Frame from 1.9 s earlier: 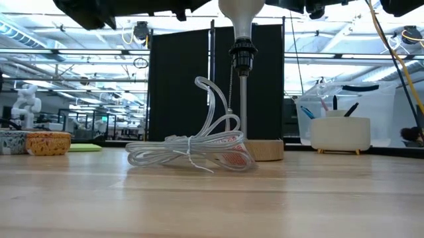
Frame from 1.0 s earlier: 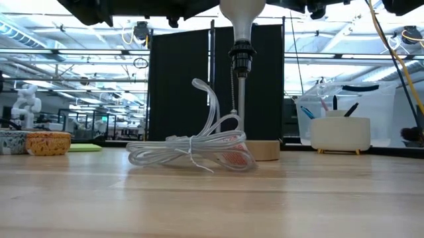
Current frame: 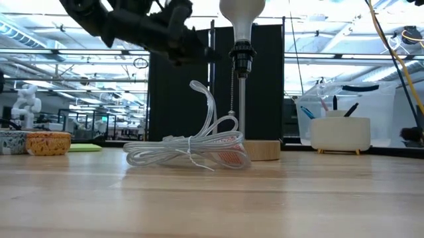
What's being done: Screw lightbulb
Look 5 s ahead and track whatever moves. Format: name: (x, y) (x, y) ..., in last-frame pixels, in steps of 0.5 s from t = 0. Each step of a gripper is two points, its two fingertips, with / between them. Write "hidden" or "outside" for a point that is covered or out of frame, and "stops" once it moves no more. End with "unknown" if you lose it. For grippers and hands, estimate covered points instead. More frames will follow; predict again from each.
robot's left gripper: (223, 54)/(223, 54) (239, 86)/(243, 84) (238, 92)/(244, 89) (247, 86)/(252, 82) (260, 100)/(263, 99) (260, 101)/(261, 101) (260, 102)/(261, 102) (259, 103)/(260, 102) (259, 105)/(260, 105) (261, 106)/(262, 106) (263, 106)/(264, 105)
robot's right gripper: outside outside outside outside outside (258, 17)/(265, 24) (245, 24)/(258, 38) (227, 29)/(240, 39) (228, 29)/(235, 35) stops

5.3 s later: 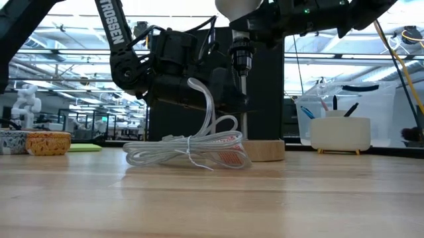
white light bulb: (240, 11) (244, 9) (248, 7) (246, 4) (248, 3) (245, 3) (245, 5) (246, 8) (242, 14) (239, 18) (238, 18)
bundled clear power cord with tag: (189, 137) (183, 136) (177, 136) (177, 136) (177, 136) (176, 136) (177, 136) (177, 136) (180, 137) stops
robot's left gripper: (265, 104)/(266, 104) (267, 102)/(267, 101) (267, 101)/(267, 100) (267, 100)/(266, 100) (267, 100)/(267, 100) (267, 100)/(267, 100) (267, 102)/(267, 102) (266, 103)/(267, 102) (258, 105)/(259, 105) (254, 106)/(255, 105) (254, 105)/(255, 105)
robot's right gripper: (229, 27)/(230, 33) (236, 21)/(231, 28) (242, 17)/(234, 24) (241, 6)/(231, 19) outside/(244, 8) outside/(269, 9) (291, 7)/(287, 19) (282, 5)/(286, 15) (265, 24)/(280, 29) (242, 28)/(259, 35) (231, 32)/(247, 40)

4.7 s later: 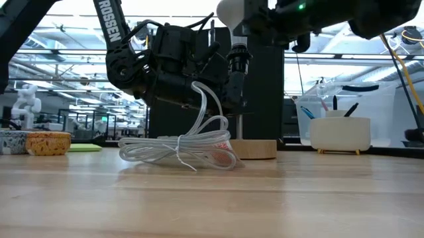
white light bulb: (238, 18) (237, 18) (236, 19) (238, 16) (242, 10) (241, 5) (242, 4) (244, 3) (245, 3) stops
lamp with round wooden base: (240, 106) (240, 106) (240, 106) (241, 105) (244, 104) (243, 100) (241, 99) (240, 98) (239, 97) (239, 97) (243, 97)
bundled clear power cord with tag: (182, 138) (182, 138) (182, 138) (182, 138) (181, 137) (176, 135) (167, 134) (158, 133) (149, 132) stops
robot's left gripper: (254, 105)/(255, 105) (254, 105)/(255, 105) (254, 106)/(255, 106) (259, 107)/(260, 107) (264, 106)/(265, 106) (265, 100)/(265, 99) (261, 95)/(260, 94) (260, 95)/(259, 94) (261, 96)/(260, 95) (262, 96)/(261, 96) (266, 99)/(265, 98)
robot's right gripper: (234, 32)/(251, 40) (228, 30)/(243, 38) (223, 29)/(233, 34) (225, 31)/(234, 35) (231, 24)/(237, 30) (227, 11)/(226, 20) outside/(232, 6) outside/(230, 9) outside/(237, 7) outside/(260, 17) (282, 10)/(274, 28)

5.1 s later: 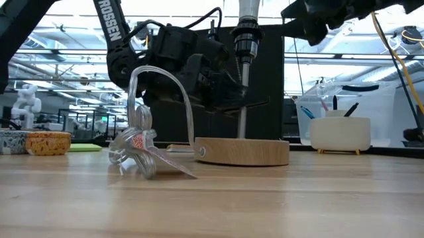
white light bulb: (249, 3) (250, 3) (248, 3) (248, 3) (246, 4) (243, 4) (238, 3) stops
lamp with round wooden base: (244, 97) (246, 97) (246, 98) (248, 99) (247, 100) (246, 99) (243, 98) (238, 96) (236, 95) (232, 94) (229, 93)
bundled clear power cord with tag: (148, 132) (150, 132) (150, 132) (153, 133) (162, 134) (163, 134) (160, 133) (139, 131) (137, 131) (125, 131) (120, 130)
robot's left gripper: (267, 100)/(266, 99) (268, 101)/(267, 100) (268, 101)/(268, 100) (268, 102)/(268, 102) (268, 102)/(268, 101) (268, 100)/(268, 99) (267, 96)/(267, 96) (260, 96)/(259, 95) (255, 99)/(253, 98) (250, 96)/(248, 95) (247, 95)/(245, 94)
robot's right gripper: (281, 13)/(276, 31) (268, 2)/(271, 21) (247, 2)/(255, 21) (233, 2)/(245, 17) (234, 7)/(242, 16) (231, 7)/(237, 15) (223, 7)/(227, 16) (220, 7)/(220, 16) (220, 5)/(219, 13) outside/(221, 7) outside

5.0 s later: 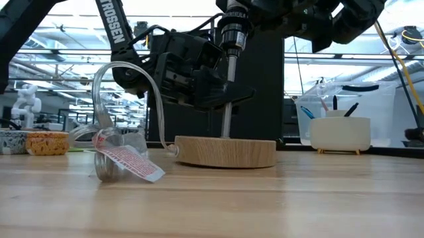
white light bulb: (238, 2) (235, 2) (239, 2) (243, 3) (247, 3) (247, 4) (247, 5) (246, 5) (245, 4) (239, 3) (231, 2)
lamp with round wooden base: (229, 93) (228, 93) (234, 95) (241, 97) (247, 99) (247, 100) (247, 100) (247, 100) (245, 99) (240, 98) (234, 95)
bundled clear power cord with tag: (120, 130) (119, 130) (130, 131) (142, 132) (154, 134) (159, 134) (160, 134) (160, 134) (158, 134) (154, 133) (144, 132)
robot's left gripper: (247, 95)/(245, 94) (248, 97)/(246, 96) (250, 98)/(248, 98) (262, 102)/(261, 102) (268, 102)/(268, 102) (267, 103)/(267, 103) (267, 103)/(267, 103) (267, 103)/(267, 103) (267, 103)/(267, 103) (262, 101)/(262, 100) (255, 95)/(254, 95)
robot's right gripper: outside outside outside/(244, 7) outside/(263, 10) outside/(291, 8) (250, 23)/(271, 33) (235, 9)/(253, 23) (237, 11)/(246, 19) (236, 10)/(245, 17) (232, 4)/(241, 12) outside/(229, 6)

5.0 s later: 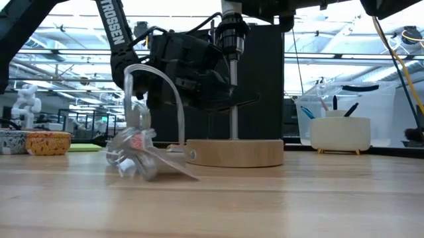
white light bulb: (231, 2) (220, 1) hidden hidden hidden hidden hidden hidden hidden hidden hidden
lamp with round wooden base: (234, 95) (221, 91) stops
bundled clear power cord with tag: (144, 132) (94, 136) (78, 137) stops
robot's left gripper: (255, 95)/(254, 95) (240, 87)/(238, 86) (234, 88)/(231, 87) (235, 88)/(232, 87) (239, 92)/(236, 91) (241, 93)/(239, 93) stops
robot's right gripper: outside/(229, 6) outside/(214, 3) outside outside outside outside outside outside outside outside outside

